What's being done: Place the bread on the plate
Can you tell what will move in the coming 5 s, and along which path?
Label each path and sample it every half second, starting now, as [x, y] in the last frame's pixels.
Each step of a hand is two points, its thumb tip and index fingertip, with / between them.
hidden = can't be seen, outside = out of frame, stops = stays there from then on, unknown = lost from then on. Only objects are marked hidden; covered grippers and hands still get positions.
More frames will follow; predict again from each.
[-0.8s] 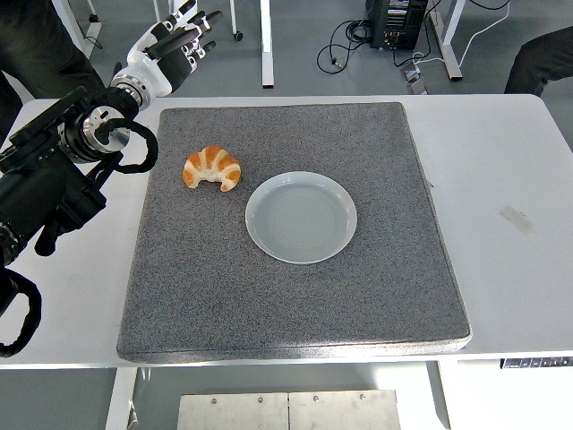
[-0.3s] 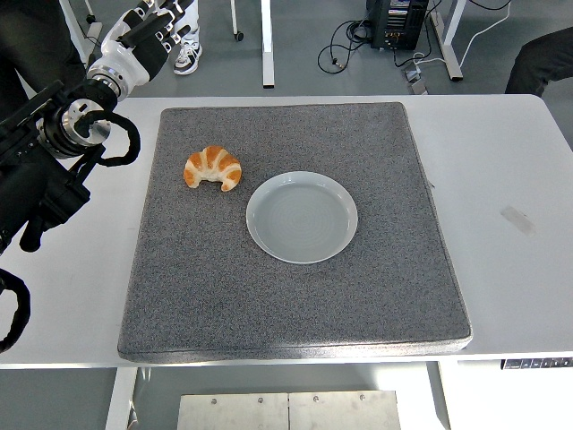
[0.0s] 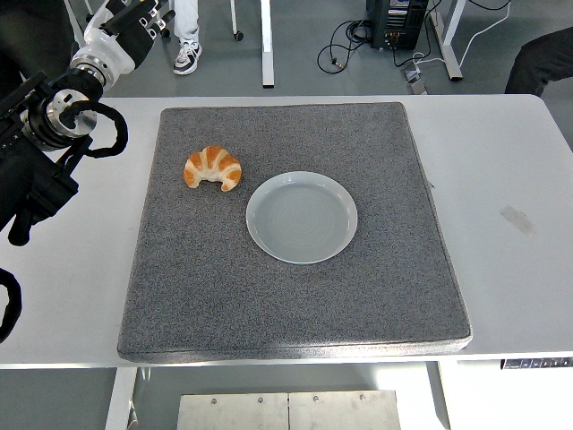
croissant bread: [212, 168] [212, 168] [212, 168] [212, 168] [212, 168] [212, 168] [212, 168] [213, 162] [220, 135] [263, 97] [310, 124]
five-fingered robot hand: [154, 3]/[140, 0] outside outside [216, 108]/[241, 34] [201, 163]/[232, 103] [198, 194]/[228, 139] [207, 192]/[233, 146] [220, 176]/[240, 146] [227, 144]/[242, 119] [270, 106]/[286, 80] [317, 133]/[336, 108]

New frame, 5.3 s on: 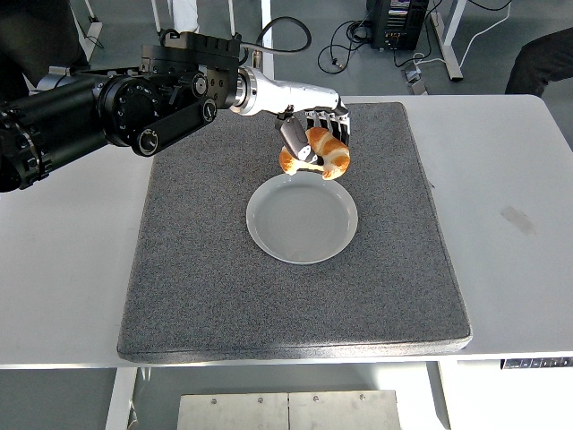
croissant bread: [315, 153] [298, 179] [289, 192] [285, 197] [283, 194] [294, 196] stops
five-fingered robot hand: [321, 161]/[339, 138] [304, 187]/[322, 165] [295, 200]/[313, 179] [290, 206]/[308, 184] [289, 203]/[307, 180] [293, 209]/[329, 167] [319, 175]/[357, 107] [371, 92]/[372, 2] outside [204, 11]/[162, 3] [214, 40]/[177, 12]

